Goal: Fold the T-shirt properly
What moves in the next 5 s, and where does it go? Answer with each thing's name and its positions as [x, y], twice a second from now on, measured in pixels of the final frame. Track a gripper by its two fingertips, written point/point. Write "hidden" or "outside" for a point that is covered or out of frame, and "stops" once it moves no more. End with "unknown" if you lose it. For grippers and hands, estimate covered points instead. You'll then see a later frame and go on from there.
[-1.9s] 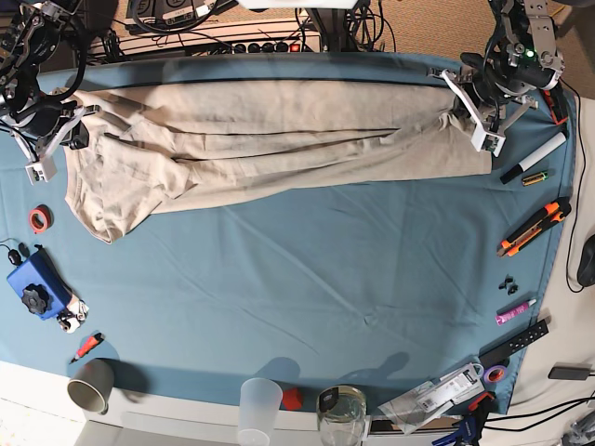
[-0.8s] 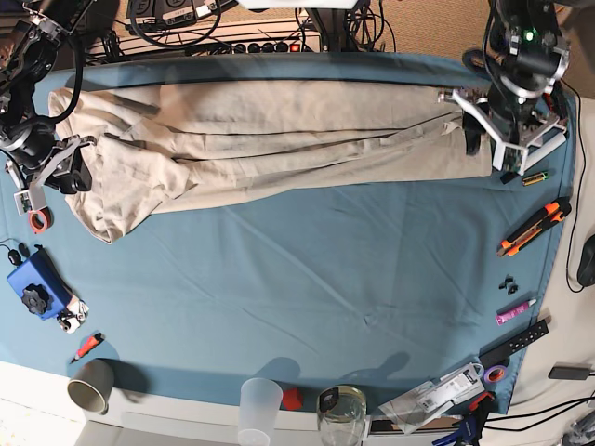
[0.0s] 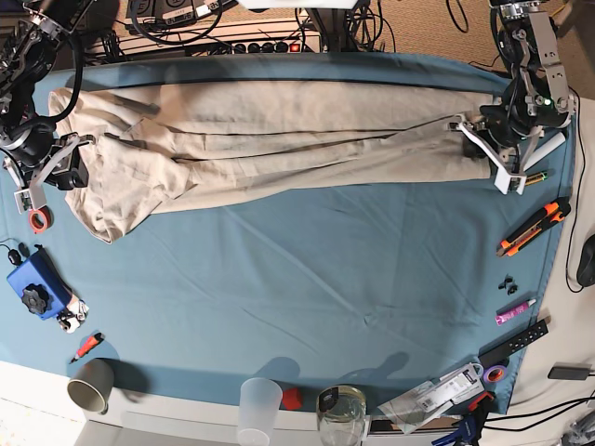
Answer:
beige T-shirt: [255, 143] [255, 143] [255, 143] [255, 143] [257, 143] [260, 142] [263, 141] [256, 143] [227, 146] [206, 148] [200, 149]
robot's left gripper: [465, 145]/[459, 145] [463, 138]/[461, 138] [493, 148]/[462, 144] [519, 144]/[492, 145] [505, 133]/[483, 137] [464, 134]/[443, 135] [466, 138]/[463, 138] [426, 152]/[423, 152] [374, 159]/[371, 158] [260, 158]/[256, 156] [244, 147]/[240, 145]
robot's right gripper: [88, 173]/[76, 176] [88, 173]/[76, 176] [87, 173]/[75, 176] [87, 173]/[75, 176] [87, 172]/[75, 175] [87, 172]/[75, 175] [88, 168]/[76, 171] [88, 168]/[76, 171] [87, 170]/[75, 173] [87, 170]/[75, 173] [62, 165]/[49, 166]

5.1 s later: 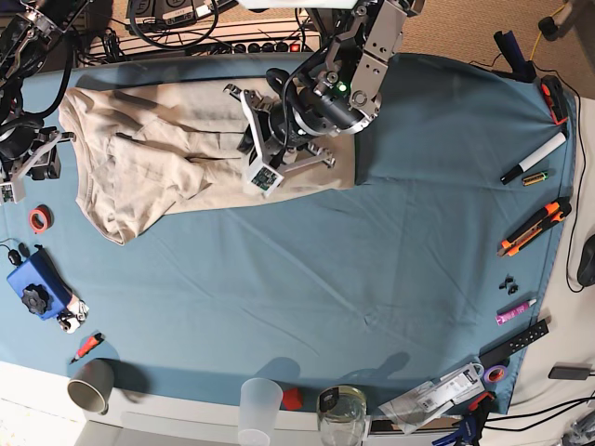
beige T-shirt: [200, 149] [200, 149] [200, 149] [200, 149] [200, 149] [200, 149] [200, 149] [200, 149] [201, 149] [207, 149] [214, 149]
robot's left gripper: [242, 154]/[239, 152] [250, 162]/[220, 140] [291, 161]/[291, 161] [346, 119]/[345, 119] [330, 108]/[329, 108] [328, 107]/[327, 107] stops
robot's right gripper: [60, 165]/[47, 166] [60, 164]/[47, 166] [59, 171]/[46, 173] [20, 186]/[8, 186] [23, 177]/[18, 174] [69, 158]/[64, 155] [71, 157]/[64, 153] [108, 157]/[101, 153] [124, 163]/[117, 158] [125, 157]/[122, 155] [131, 168]/[130, 167]

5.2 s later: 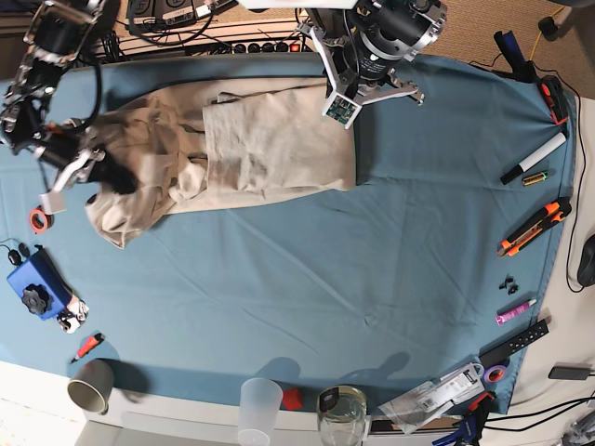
beige T-shirt: [218, 149] [247, 148] [277, 142] [280, 143] [280, 142] [280, 141] [280, 141] [279, 139] [278, 133] [280, 129] [283, 130]
robot's left gripper: [328, 100]/[327, 99] [313, 89]/[312, 89] [379, 122]/[379, 122] [388, 122]/[387, 122] [402, 118]/[402, 117] [420, 116]/[420, 116] [420, 114]/[420, 114] [426, 116]/[425, 115] stops
robot's right gripper: [137, 180]/[135, 180] [194, 164]/[192, 166] [271, 120]/[270, 122] [296, 139]/[295, 142] [321, 131]/[316, 144] [323, 134]/[318, 148] [227, 217]/[227, 217] [282, 165]/[281, 165] [299, 82]/[299, 83] [286, 138]/[286, 139] [326, 145]/[325, 145]

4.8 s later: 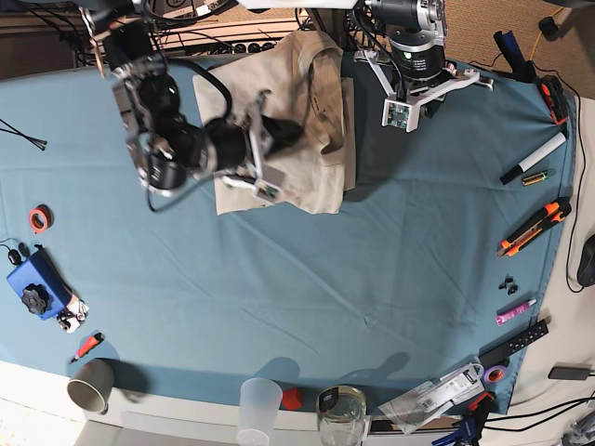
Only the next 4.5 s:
robot's left gripper: [425, 118]/[424, 118] [424, 119]/[423, 119] [423, 120]/[423, 120] [404, 132]/[404, 131] [459, 127]/[459, 127] [461, 87]/[460, 87] [456, 11]/[456, 10] outside outside outside
robot's right gripper: [291, 124]/[291, 125] [343, 151]/[342, 151] [319, 170]/[319, 170] [273, 129]/[273, 129] [254, 144]/[254, 145] [214, 77]/[213, 77] [169, 16]/[169, 17] outside outside outside

